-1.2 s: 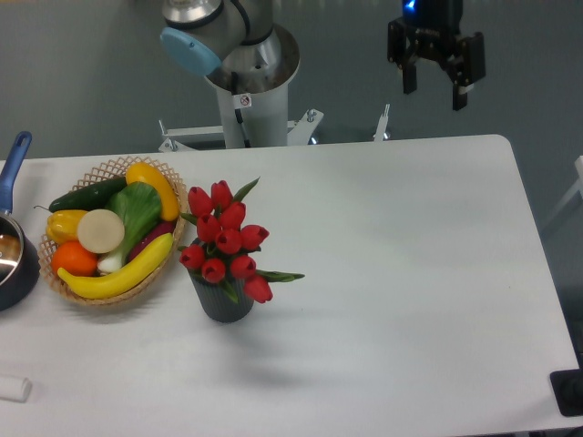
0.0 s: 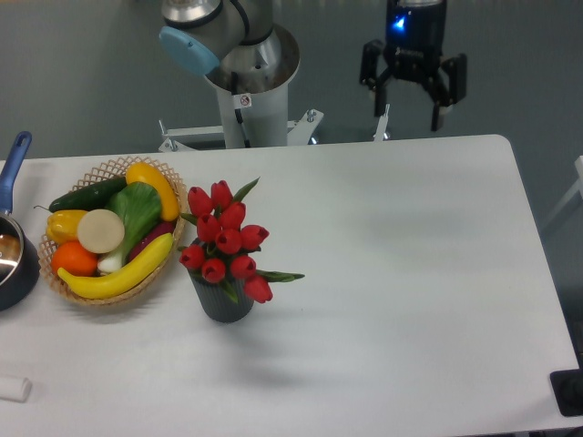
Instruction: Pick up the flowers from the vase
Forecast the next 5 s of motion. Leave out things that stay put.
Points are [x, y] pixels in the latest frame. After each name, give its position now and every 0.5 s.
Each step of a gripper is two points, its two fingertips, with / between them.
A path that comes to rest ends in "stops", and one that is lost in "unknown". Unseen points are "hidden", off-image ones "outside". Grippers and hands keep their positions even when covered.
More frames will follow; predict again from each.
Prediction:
gripper: [432, 129]/[380, 115] [404, 149]/[347, 135] [371, 170]/[319, 151] [342, 182]/[290, 158] [299, 210]/[253, 179] [278, 233]/[236, 199] [266, 255]/[224, 220] [251, 262]/[210, 226] [243, 272]/[204, 234] [237, 279]/[203, 244] [229, 275]/[204, 250]

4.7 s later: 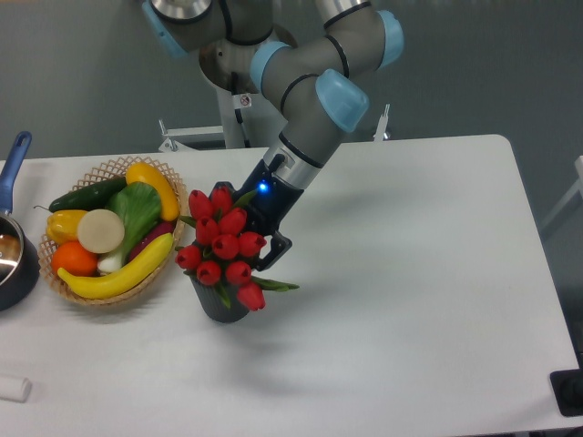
red tulip bouquet: [223, 249] [221, 251] [218, 252] [216, 240] [213, 209] [214, 185] [216, 164] [252, 145] [341, 125] [404, 127] [414, 127]
gripper: [234, 278]/[204, 247] [228, 274]/[206, 251] [227, 272]/[208, 254] [222, 265]/[203, 246] [218, 237]/[195, 218] [217, 215]/[191, 196] [222, 204]/[194, 186] [246, 188]/[215, 171] [338, 170]/[304, 155] [397, 178]/[364, 166] [402, 176]/[369, 165]

